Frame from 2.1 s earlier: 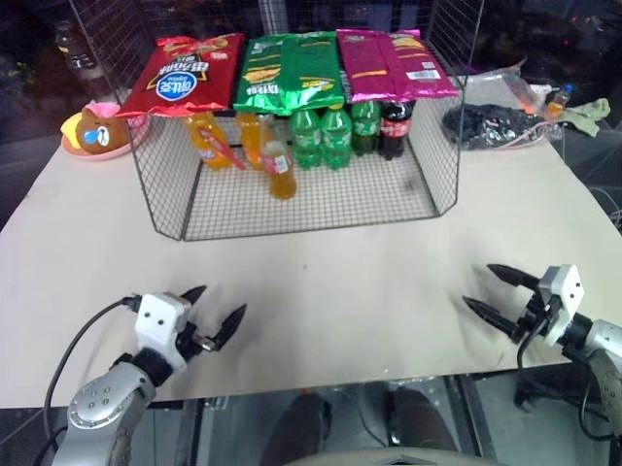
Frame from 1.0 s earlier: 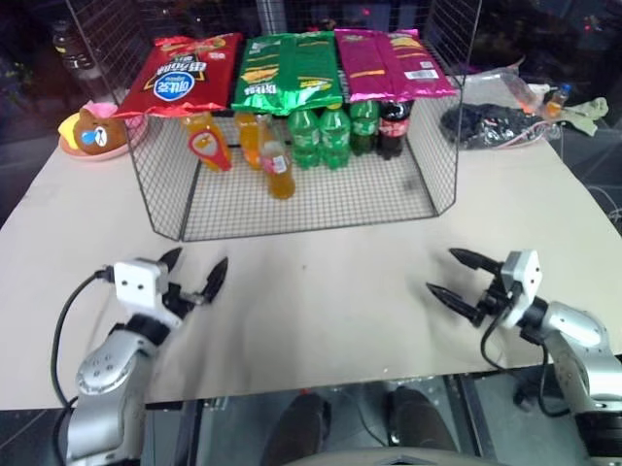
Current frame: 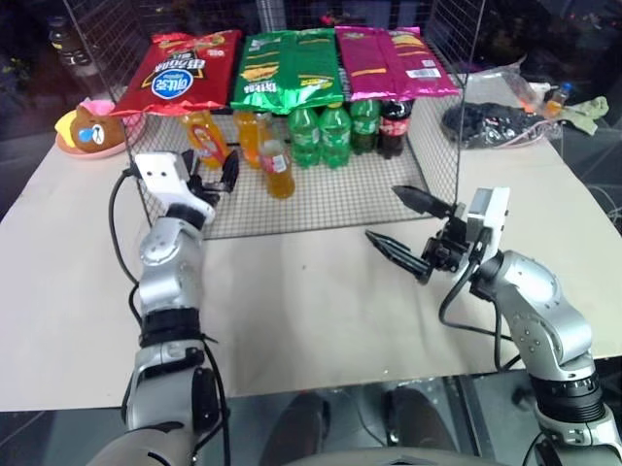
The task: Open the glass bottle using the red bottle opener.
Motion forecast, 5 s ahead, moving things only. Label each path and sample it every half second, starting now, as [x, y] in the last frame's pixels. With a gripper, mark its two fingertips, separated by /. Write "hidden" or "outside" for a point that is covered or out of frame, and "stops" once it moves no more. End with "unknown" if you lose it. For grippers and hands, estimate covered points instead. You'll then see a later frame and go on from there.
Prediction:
red bottle opener: [210, 145] [213, 144] [216, 144] [221, 145] [271, 168] [337, 205] [352, 233] [360, 236] [394, 217] [413, 207] [410, 205]
left gripper: [191, 149]/[235, 149] [195, 145]/[231, 140] [207, 145]/[223, 141] [219, 143]/[226, 142] [271, 166]/[278, 167] [339, 205]/[345, 207] [354, 230]/[359, 233] [355, 237]/[362, 244] [346, 232]/[360, 252] [262, 157]/[304, 172] [255, 145]/[296, 155]
right gripper: [364, 230]/[392, 187] [366, 229]/[394, 185] [365, 230]/[393, 187] [364, 232]/[392, 190] [358, 244]/[384, 205] [348, 264]/[371, 231] [342, 282]/[360, 256] [355, 269]/[361, 263] [383, 247]/[390, 243] [399, 233]/[406, 229] [398, 230]/[404, 226]

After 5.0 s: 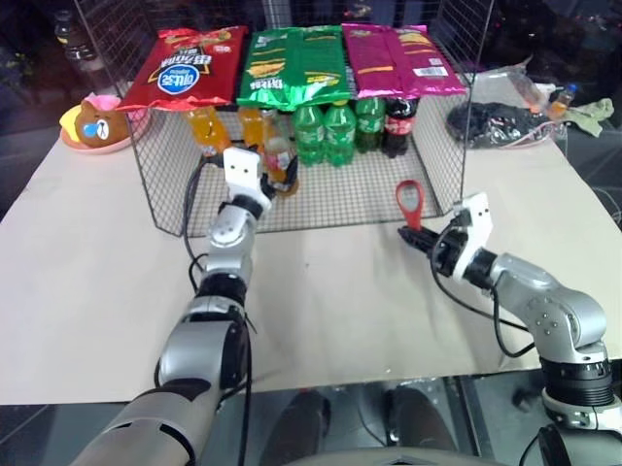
red bottle opener: [410, 205] [399, 199] [411, 193] [447, 174] [447, 174] [446, 176] [434, 175] [419, 175] [386, 180] [366, 190] [364, 192]
glass bottle of orange drink: [279, 158] [279, 158] [293, 171] [333, 219] [338, 229] [339, 231] [340, 230] stops
metal bottle cap: [269, 112] [268, 112] [282, 125] [328, 176] [337, 188] [339, 192] [342, 191] [346, 190] stops
left gripper: [255, 145]/[296, 155] [260, 145]/[298, 153] [277, 161]/[312, 172] [324, 210]/[356, 229] [329, 212]/[363, 236] [330, 183]/[365, 216] [333, 187]/[363, 212] [335, 191]/[358, 208] stops
right gripper: [398, 230]/[404, 226] [387, 223]/[395, 219] [398, 218]/[405, 214] [431, 199]/[438, 195] [431, 199]/[438, 195] [431, 201]/[438, 197] [420, 201]/[428, 196] [407, 200]/[415, 196] [382, 198]/[389, 192] [370, 196]/[374, 187] [375, 200]/[376, 184]

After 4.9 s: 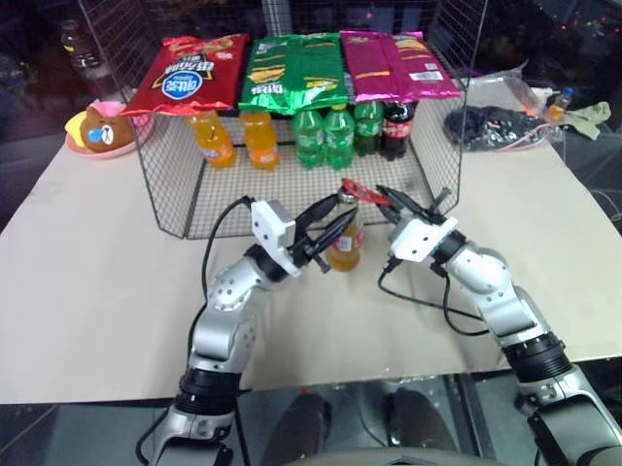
red bottle opener: [365, 192] [360, 193] [360, 192] [361, 191] [363, 189] [374, 161] [381, 152] [401, 137] [406, 139] [409, 212] [406, 244]
metal bottle cap: [349, 193] [348, 195] [348, 195] [349, 195] [350, 194] [343, 202] hidden hidden [311, 211] stops
left gripper: [338, 195]/[358, 208] [335, 196]/[355, 209] [335, 196]/[355, 209] [337, 195]/[356, 208] [339, 194]/[358, 207] [343, 198]/[363, 210] [348, 195]/[366, 209] [345, 200]/[366, 216] [334, 219]/[367, 247] [318, 243]/[351, 275] [306, 260]/[337, 292]
right gripper: [375, 201]/[376, 185] [375, 197]/[373, 179] [377, 195]/[374, 176] [379, 193]/[374, 173] [380, 188]/[376, 170] [394, 154]/[388, 133] [402, 149]/[401, 127] [418, 140]/[422, 121] [421, 150]/[426, 132] [406, 233]/[418, 225] [399, 278]/[416, 265]

